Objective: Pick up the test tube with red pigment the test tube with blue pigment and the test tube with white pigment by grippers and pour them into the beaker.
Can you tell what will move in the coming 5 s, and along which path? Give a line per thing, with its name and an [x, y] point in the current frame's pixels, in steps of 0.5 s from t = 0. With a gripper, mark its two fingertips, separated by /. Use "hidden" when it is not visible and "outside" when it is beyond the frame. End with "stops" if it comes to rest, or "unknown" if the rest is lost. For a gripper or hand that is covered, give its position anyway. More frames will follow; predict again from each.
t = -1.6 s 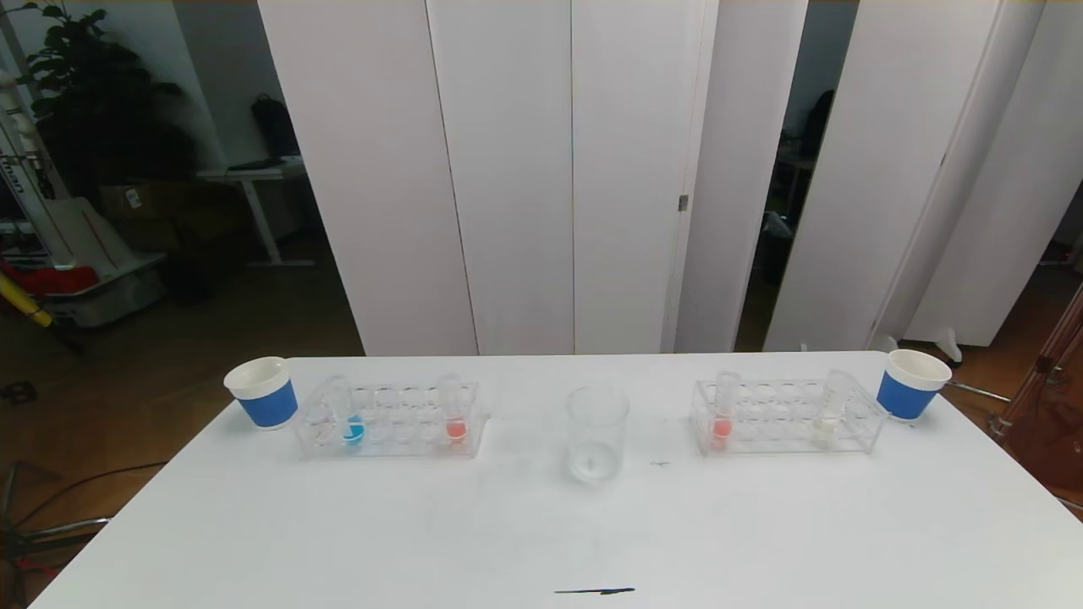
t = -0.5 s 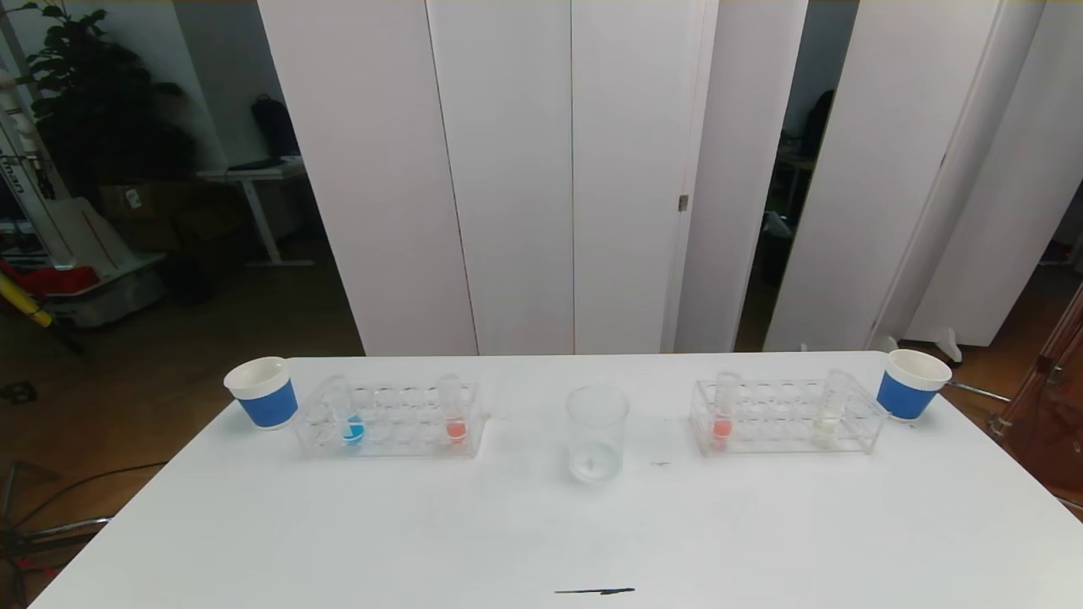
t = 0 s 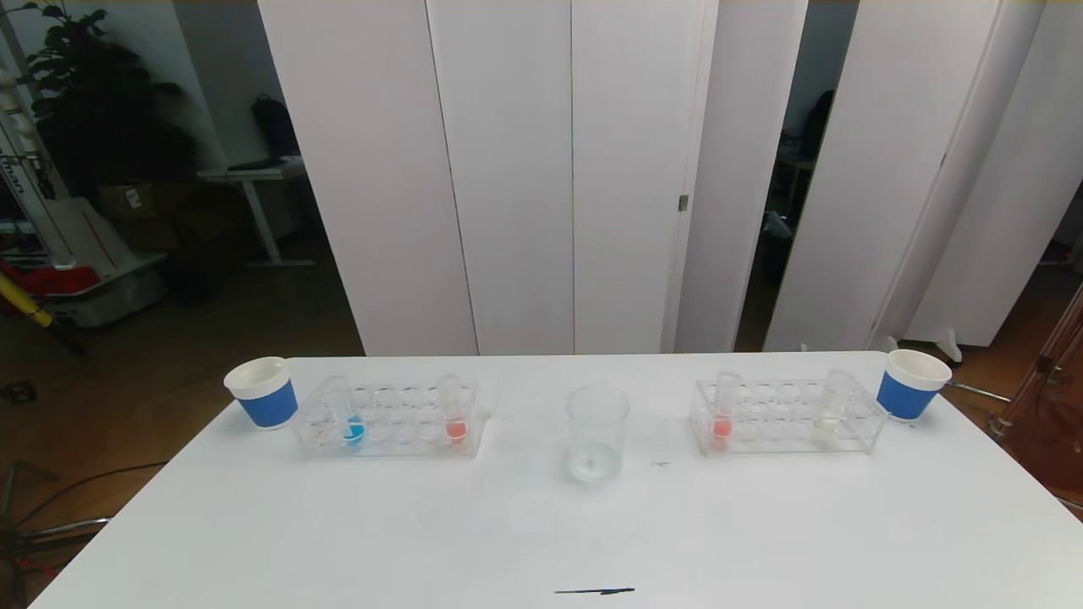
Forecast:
robot's right gripper: outside outside outside outside [885, 347]/[976, 337] [775, 399]/[848, 383] [738, 429]/[805, 411] [715, 420]/[778, 404] [700, 409]/[761, 395] [694, 406]/[754, 391] [714, 398]/[733, 394]

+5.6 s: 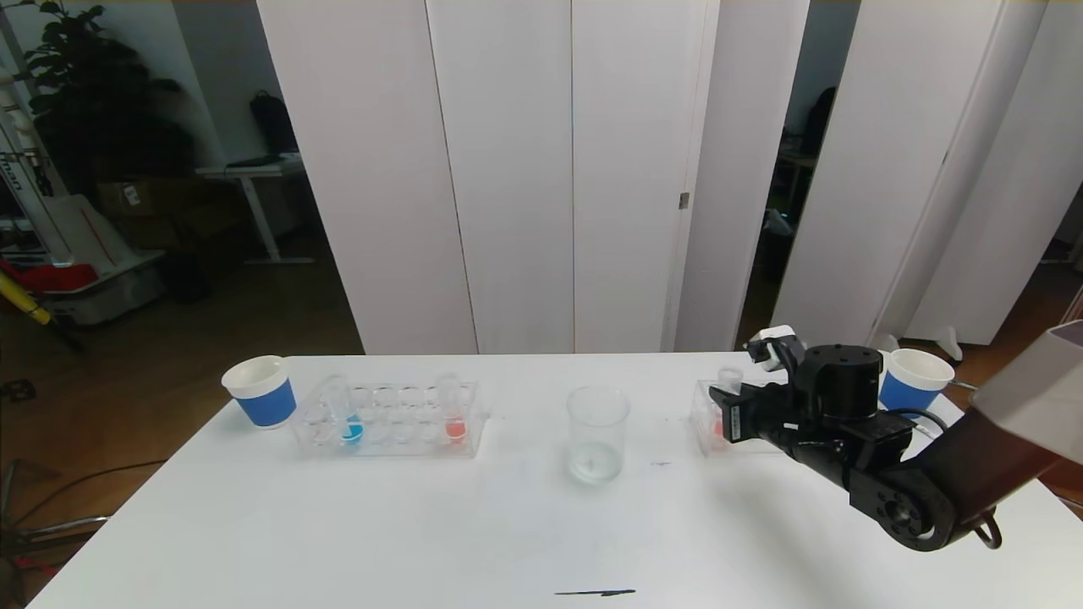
test tube with red pigment: [724, 406] [734, 371] [708, 327] [676, 293] [640, 277] [624, 299] [622, 305] [624, 301] [625, 297] [620, 303] [612, 308]
robot's right gripper: [717, 395]/[736, 390] [726, 366]/[745, 362] [713, 315]/[732, 312] [669, 278]/[684, 273] [631, 275]/[644, 264] [615, 299]/[627, 282] [617, 326]/[625, 304] [619, 307]/[624, 283] [620, 306]/[623, 283] [612, 312]/[614, 289] [608, 320]/[609, 298]

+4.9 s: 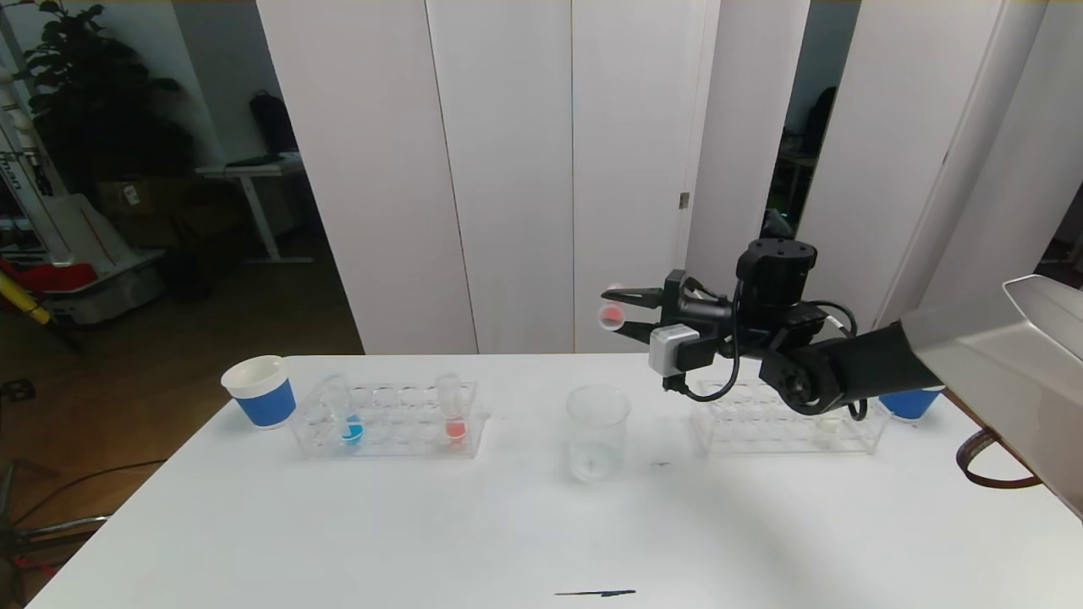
test tube with red pigment: [613, 308] [610, 308] [608, 308] [606, 308] [608, 304] [609, 301] [612, 296] [638, 279] [673, 258] [708, 237] [822, 233]
robot's right gripper: [608, 320]/[609, 298] [601, 323]/[602, 301] [599, 322]/[598, 301] [604, 322]/[604, 301] [606, 320]/[605, 301] [607, 316]/[605, 298] [608, 311]/[606, 293] [623, 274]/[625, 252] [658, 231]/[670, 209] [696, 231]/[717, 222] [803, 225]/[827, 221]

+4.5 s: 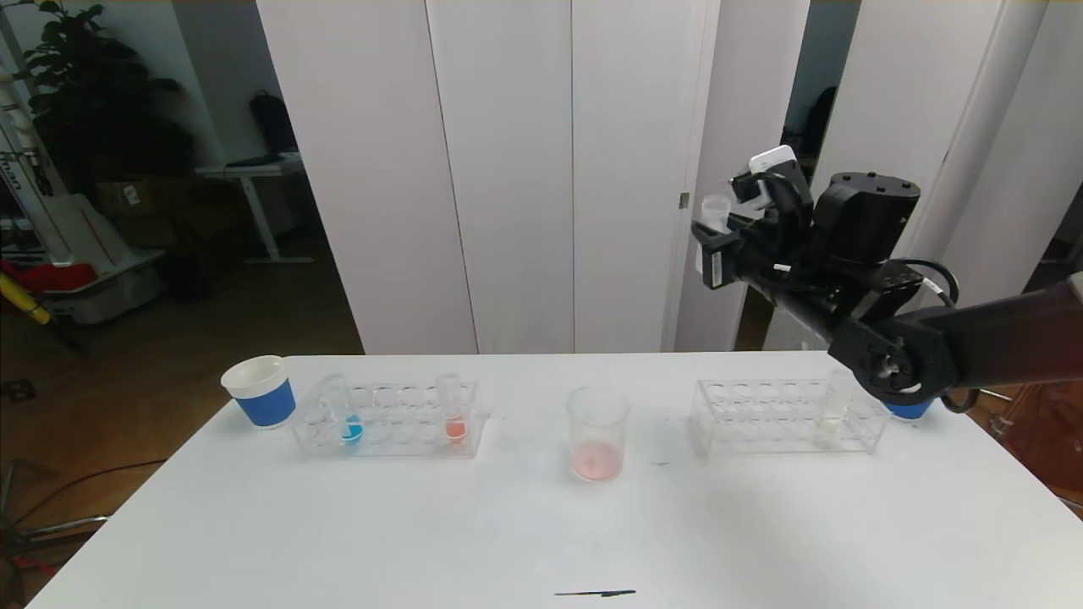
test tube with red pigment: [711, 235] [830, 232] [949, 230] [976, 262] [951, 318] [934, 352] [924, 365] [917, 375] stops
robot's right gripper: [698, 232]/[720, 223] [815, 221]/[839, 218] [981, 205]/[1011, 206] [965, 254]/[991, 258] [945, 308]/[969, 313] [924, 342]/[947, 346] [900, 350]/[957, 361] [900, 342]/[975, 356] [932, 299]/[1015, 311] [1020, 260]/outside outside

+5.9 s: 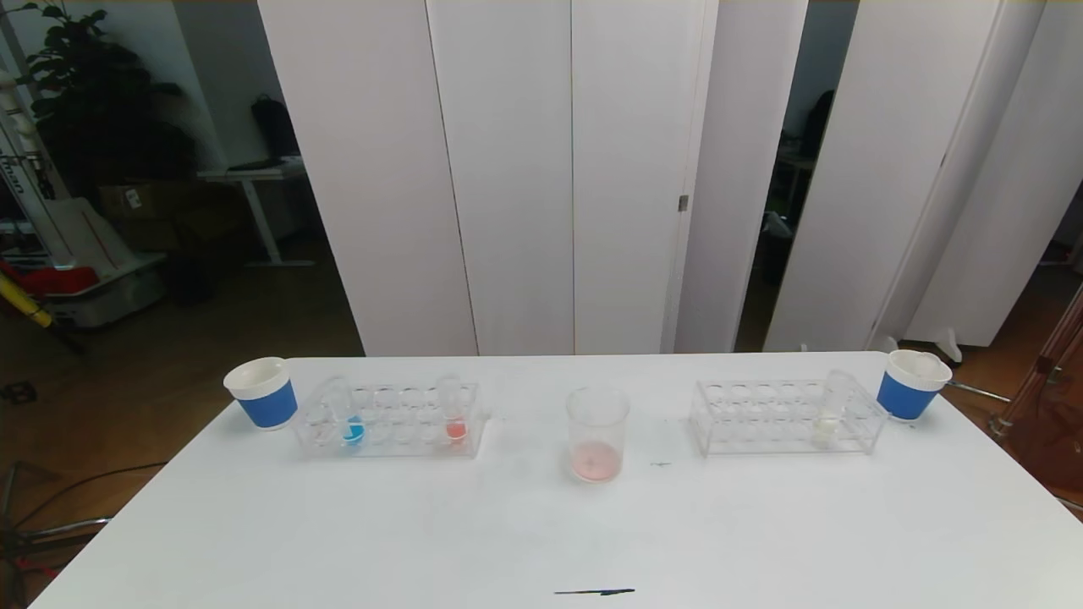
robot's left gripper: outside outside outside outside outside outside outside/[131, 299] [187, 358]/[292, 355] [257, 400]/[346, 401] [287, 399]/[368, 396] [300, 400]/[375, 392]

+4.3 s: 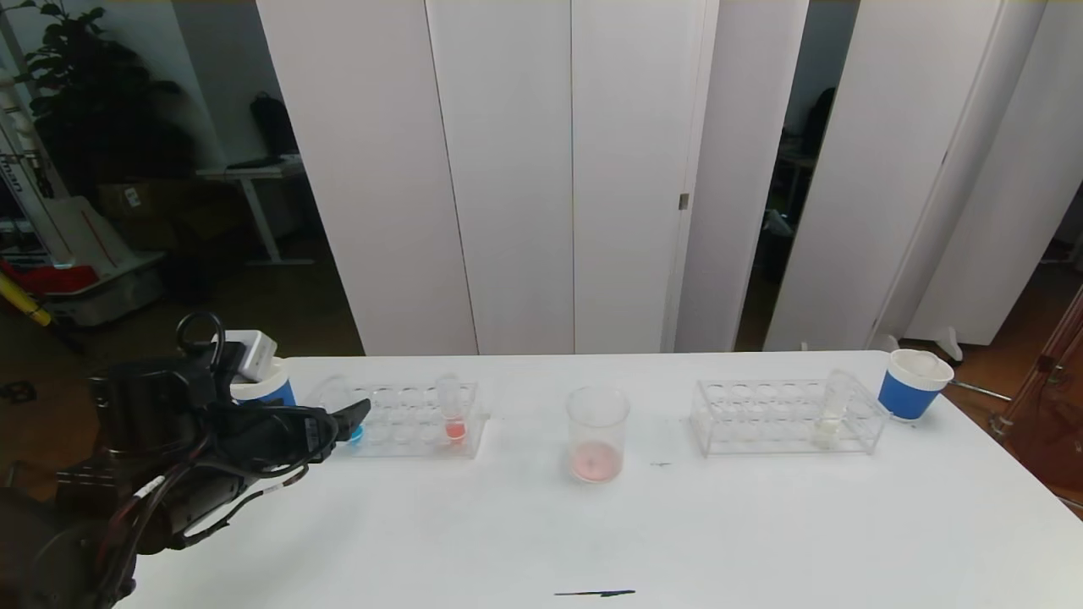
test tube with blue pigment: [345, 411] [345, 411] [345, 411] [345, 411] [343, 411] [342, 410] [340, 406] [328, 385] [312, 351] [331, 308] [407, 286]
robot's left gripper: [280, 405]/[363, 403] [298, 399]/[374, 394] [301, 397]/[374, 386] [301, 401]/[373, 386] [325, 399]/[350, 394] [327, 397]/[349, 393] [327, 393]/[349, 389] [320, 378]/[343, 374] [302, 342]/[326, 338] [306, 288]/[331, 287] [406, 263]/[429, 268]

